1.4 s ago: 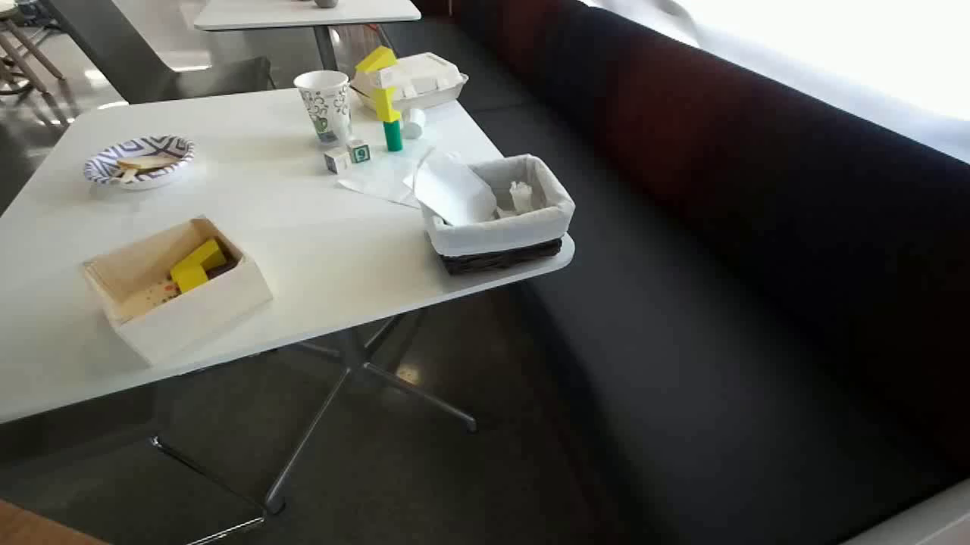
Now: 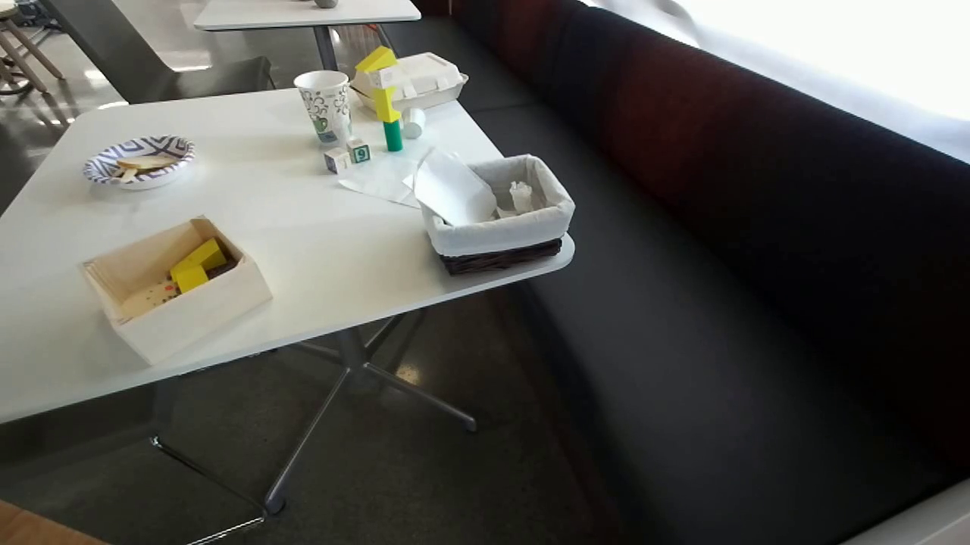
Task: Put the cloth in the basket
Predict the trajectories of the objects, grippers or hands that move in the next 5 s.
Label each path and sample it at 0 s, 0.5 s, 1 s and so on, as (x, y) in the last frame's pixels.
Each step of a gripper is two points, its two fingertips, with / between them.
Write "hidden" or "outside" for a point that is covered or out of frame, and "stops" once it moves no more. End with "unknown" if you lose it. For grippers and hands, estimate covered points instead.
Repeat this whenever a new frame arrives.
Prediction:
gripper: outside outside outside (296, 25)/(224, 32) (353, 85)/(296, 78) (361, 82)/(305, 75) (403, 116)/(353, 111) (427, 153)/(380, 148) (438, 173)/(392, 170) (437, 186)/(391, 182) (433, 189)/(401, 186)

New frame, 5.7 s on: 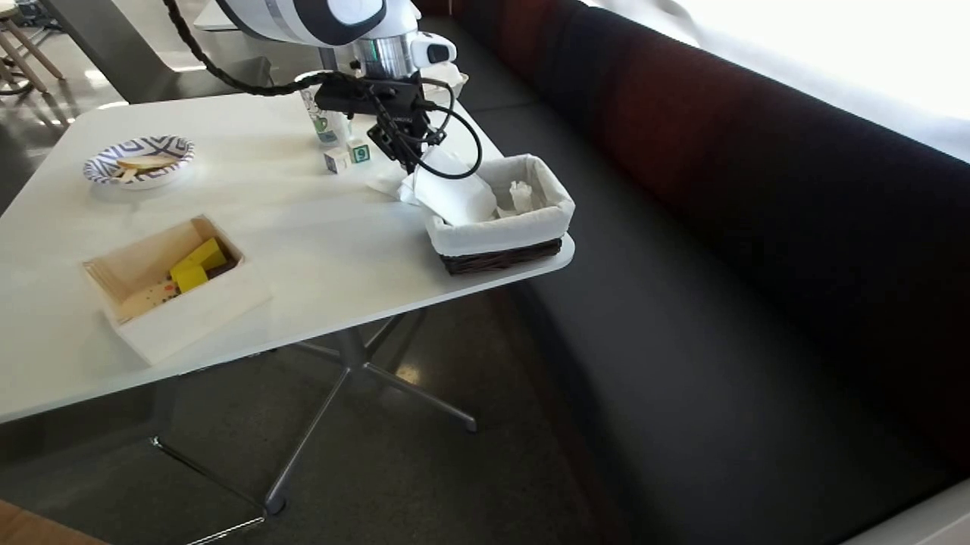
white cloth: (415, 173) (418, 161) (415, 127) (415, 111) (451, 123) (455, 121) (476, 100) (494, 94) (502, 145) (511, 184) (517, 198)
gripper: (417, 183)/(417, 183) (413, 148)/(413, 148) (409, 101)/(408, 101) (404, 86)/(404, 85) (444, 100)/(444, 100) (446, 97)/(446, 96) (446, 64)/(446, 64) (492, 69)/(492, 68) (501, 137)/(502, 136) (503, 162)/(503, 162) (514, 187)/(514, 187)

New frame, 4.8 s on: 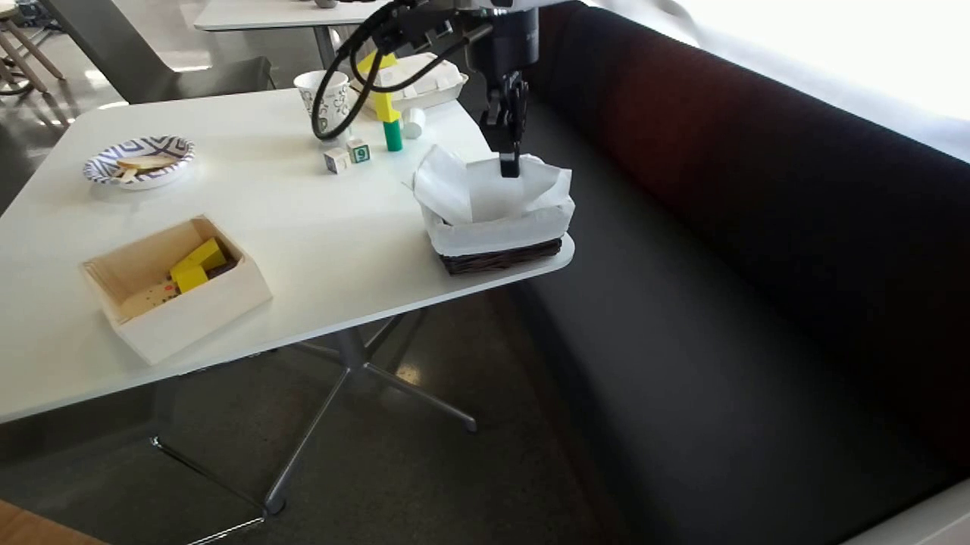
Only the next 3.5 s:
gripper: (511, 176)/(512, 176) (516, 196)/(516, 196) (522, 197)/(522, 197) (514, 204)/(514, 204) (508, 205)/(507, 205) (521, 189)/(509, 177) (507, 121)/(478, 99) (449, 71)/(418, 56)

